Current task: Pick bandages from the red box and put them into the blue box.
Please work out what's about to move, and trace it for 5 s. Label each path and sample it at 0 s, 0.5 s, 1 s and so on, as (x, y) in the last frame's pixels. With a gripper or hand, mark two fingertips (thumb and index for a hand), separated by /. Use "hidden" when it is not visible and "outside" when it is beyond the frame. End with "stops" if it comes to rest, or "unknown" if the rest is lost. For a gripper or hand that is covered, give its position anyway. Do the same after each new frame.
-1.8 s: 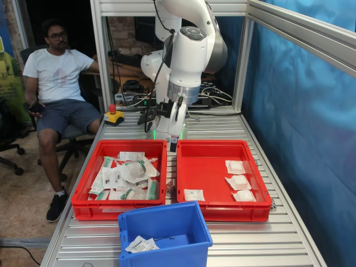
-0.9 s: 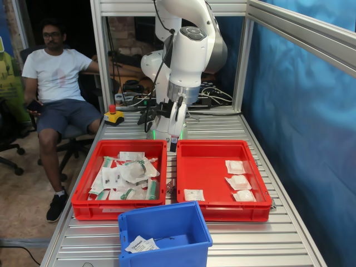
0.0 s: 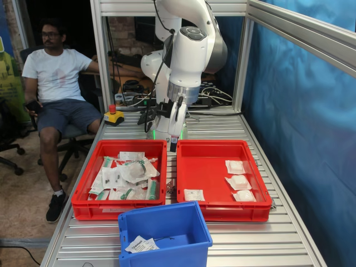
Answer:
robot gripper: (173, 151)/(174, 144) (173, 151)/(174, 144) (173, 151)/(174, 144) (181, 152)/(181, 143) (197, 155)/(195, 143) (214, 160)/(209, 147) (224, 171)/(218, 157) (231, 179)/(224, 165) (236, 186)/(228, 171) (241, 189)/(232, 175) (246, 189)/(236, 176)
hand on the left: (42, 106)/(37, 115) (41, 106)/(34, 115) (40, 106)/(34, 115) (38, 106)/(32, 114) (38, 106)/(32, 113) (37, 104)/(31, 110) (40, 101)/(33, 107) stops
hand on the right: outside (133, 51)/(139, 48) (71, 24)/(70, 18) outside outside outside outside (48, 34)/(48, 40) (47, 34)/(47, 39) stops

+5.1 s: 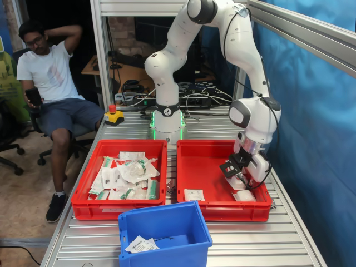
white wrapped bandage: (238, 182) (238, 183) (238, 183) (239, 183) (230, 185) (216, 178) (208, 162) (197, 150) (191, 146) (201, 145) (221, 143)
robot gripper: (247, 189)/(236, 176) (246, 188)/(238, 178) (245, 187)/(240, 180) (244, 186)/(241, 182) (235, 188)/(234, 185) (221, 182)/(220, 179) (213, 164)/(213, 161) (201, 152)/(202, 149) (195, 147)/(196, 145) (206, 146)/(207, 144) (227, 144)/(227, 142)

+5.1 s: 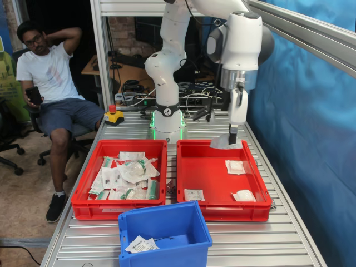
white wrapped bandage: (226, 142) (231, 144) (201, 159) (171, 181) (162, 190) (161, 193) (162, 192) (162, 199) (168, 216) (181, 235) (184, 239)
robot gripper: (232, 144)/(231, 142) (238, 145)/(236, 142) (206, 160)/(207, 157) (176, 184)/(177, 181) (166, 192)/(168, 190) (164, 195)/(167, 193) (166, 195)/(168, 192) (166, 196)/(170, 192) (164, 199)/(172, 191) (161, 201)/(173, 189) (161, 202)/(173, 189)
hand on the right: (47, 41)/(48, 45) (47, 35)/(48, 41) (44, 33)/(45, 39) (44, 34)/(45, 39) (48, 38)/(48, 43) (49, 39)/(50, 45) (49, 39)/(50, 45) (49, 39)/(50, 45) (49, 39)/(50, 45) outside outside

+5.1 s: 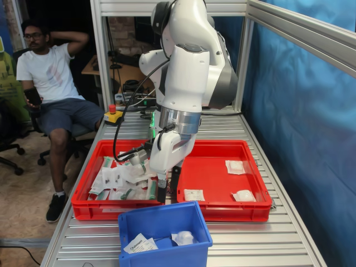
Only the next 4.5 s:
robot gripper: (161, 202)/(173, 189) (164, 202)/(176, 189) (177, 192)/(185, 180) (189, 182)/(195, 170) (201, 172)/(205, 161) (215, 155)/(212, 145) (235, 145)/(227, 136) (233, 144)/(224, 135) (184, 149)/(184, 139) (171, 146)/(175, 136)
hand on the left: (42, 99)/(33, 106) (42, 99)/(33, 106) (45, 103)/(36, 110) (47, 108)/(39, 115) (50, 112)/(42, 119) (50, 115)/(42, 122) (66, 114)/(58, 121) (68, 119)/(60, 127) stops

